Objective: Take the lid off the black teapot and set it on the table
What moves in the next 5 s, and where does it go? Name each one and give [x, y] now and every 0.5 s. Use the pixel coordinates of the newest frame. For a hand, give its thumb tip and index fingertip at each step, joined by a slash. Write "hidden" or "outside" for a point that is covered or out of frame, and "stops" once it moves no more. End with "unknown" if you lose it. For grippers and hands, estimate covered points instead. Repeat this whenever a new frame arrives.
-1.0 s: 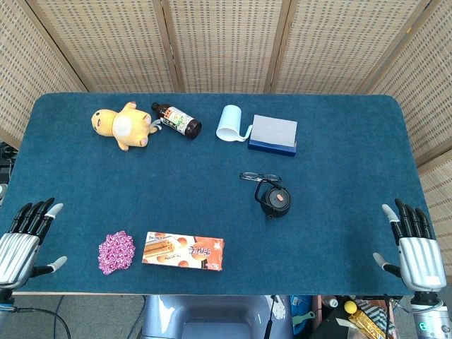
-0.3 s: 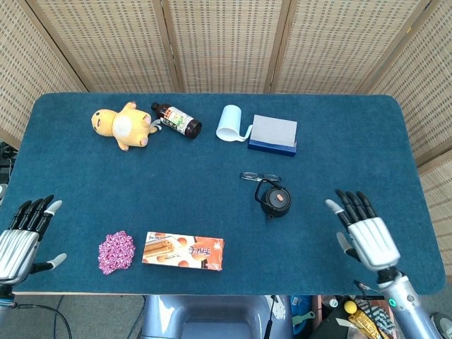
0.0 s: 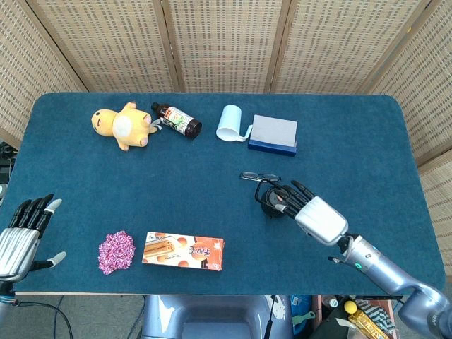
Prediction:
black teapot: [274, 200] [274, 200] [275, 199] [285, 194] [301, 189] [310, 188] stops
round black teapot lid: [278, 198] [278, 198] [279, 198] hidden hidden hidden [313, 189] stops
left robot hand: [65, 254]/[61, 200] [65, 253]/[61, 200] [66, 254]/[62, 201] [67, 254]/[64, 201] [68, 255]/[66, 202] [69, 255]/[67, 203] [69, 256]/[67, 203] [69, 255]/[67, 202] [70, 254]/[68, 201] stops
right robot hand: [291, 220]/[276, 206] [252, 222]/[246, 216] [256, 214]/[251, 209] [272, 201]/[268, 195] [294, 186]/[290, 178] [305, 177]/[302, 168] [306, 180]/[298, 161] [308, 189]/[298, 166] [309, 190]/[301, 171] [309, 189]/[301, 174] [311, 190]/[303, 176]

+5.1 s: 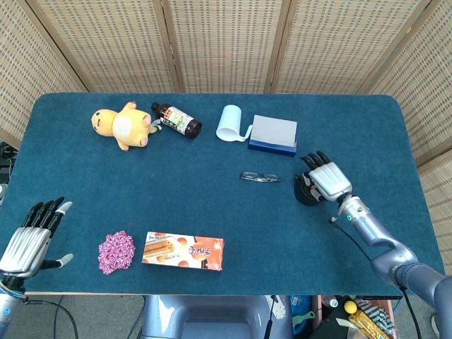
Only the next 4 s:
round black teapot lid: [314, 187] [315, 186] [318, 186] [320, 185] [317, 185] [297, 190] [282, 206] [278, 213] [278, 213]
right robot hand: [311, 190]/[304, 176] [314, 191]/[307, 177] [318, 190]/[312, 177] [320, 189]/[314, 177] [317, 188]/[311, 176] [298, 194]/[290, 182] [283, 208]/[274, 197] [292, 213]/[271, 187] [335, 235]/[324, 194]

